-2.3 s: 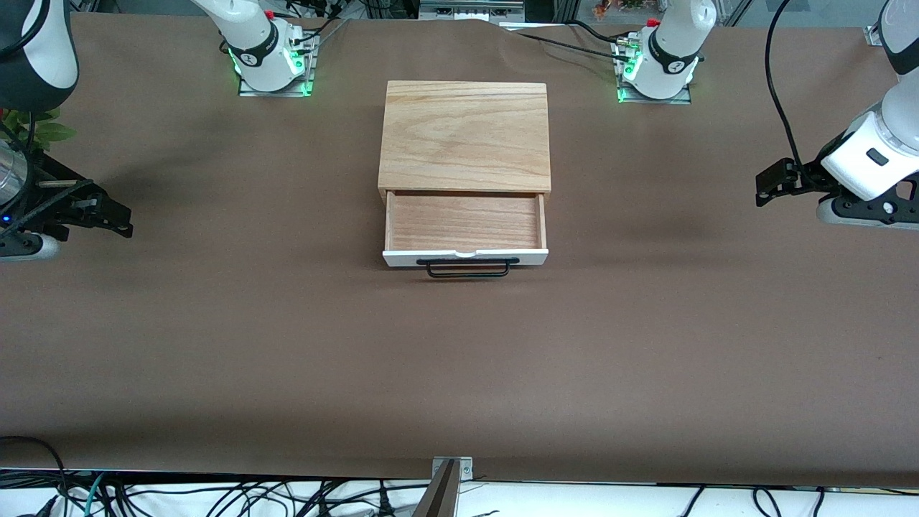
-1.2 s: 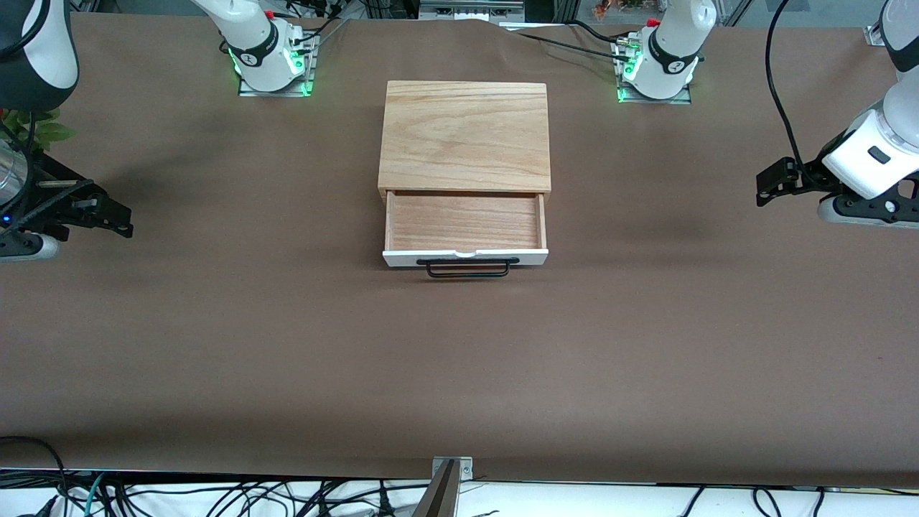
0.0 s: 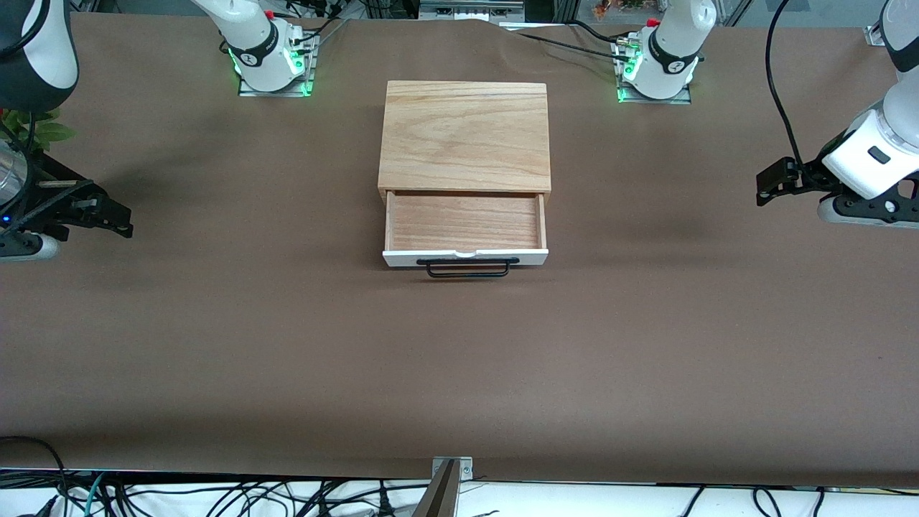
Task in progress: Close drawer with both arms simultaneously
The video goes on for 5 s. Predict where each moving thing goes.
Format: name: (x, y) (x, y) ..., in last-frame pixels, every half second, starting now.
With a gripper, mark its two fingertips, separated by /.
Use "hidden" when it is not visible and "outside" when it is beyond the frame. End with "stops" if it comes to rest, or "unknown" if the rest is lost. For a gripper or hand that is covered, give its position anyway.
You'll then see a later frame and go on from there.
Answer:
wooden drawer with white front: (465, 224) (465, 224) (465, 224) (465, 224) (465, 224) (465, 224) (465, 224) (465, 223) (465, 220) (465, 214) (465, 200)
robot's left gripper: (758, 201)/(816, 206) (758, 201)/(816, 206) (696, 219)/(746, 229) (633, 276)/(677, 286) (577, 308)/(617, 317) (543, 300)/(580, 310) (532, 271)/(569, 281) (525, 267)/(560, 276) (522, 257)/(557, 265) (523, 252)/(557, 259) (522, 238)/(556, 243)
robot's right gripper: (71, 237)/(129, 234) (73, 238)/(130, 235) (106, 258)/(160, 253) (203, 290)/(251, 278) (295, 307)/(337, 293) (336, 298)/(374, 285) (363, 288)/(400, 273) (380, 280)/(416, 264) (385, 278)/(421, 262) (390, 274)/(425, 257) (391, 258)/(426, 242)

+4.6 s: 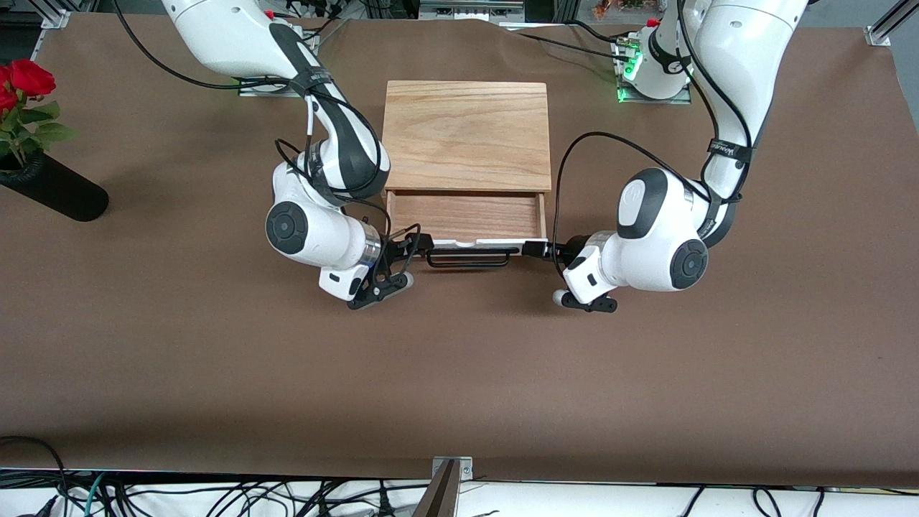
wooden drawer with white front: (465, 213) (465, 196) (465, 181) (465, 174) (465, 169) stops
robot's left gripper: (523, 249)/(557, 256) (522, 233)/(557, 239) (528, 213)/(562, 219) (531, 206)/(565, 212) (532, 202)/(565, 208) (533, 200)/(566, 206) (542, 213)/(576, 218) (580, 241)/(618, 248) (647, 260)/(692, 265) (708, 253)/(760, 257) (756, 219)/(817, 225)
robot's right gripper: (391, 271)/(426, 254) (391, 253)/(425, 236) (387, 234)/(421, 217) (388, 225)/(421, 209) (392, 217)/(425, 201) (391, 212)/(424, 196) (392, 212)/(425, 195) (393, 218)/(427, 200) (366, 252)/(403, 232) (287, 296)/(333, 281) (191, 306)/(242, 299)

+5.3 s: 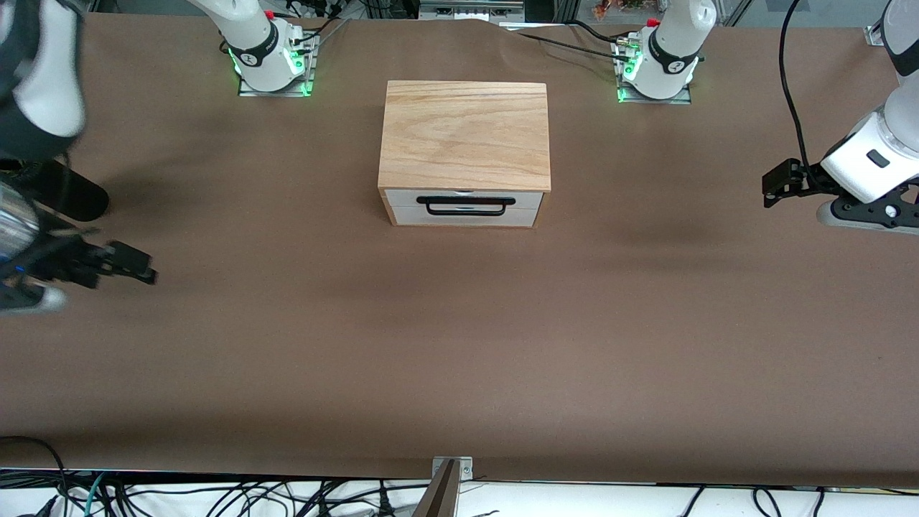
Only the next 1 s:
robot's right gripper: (106, 285)/(159, 281) (23, 232)/(81, 224) (23, 230)/(86, 220)

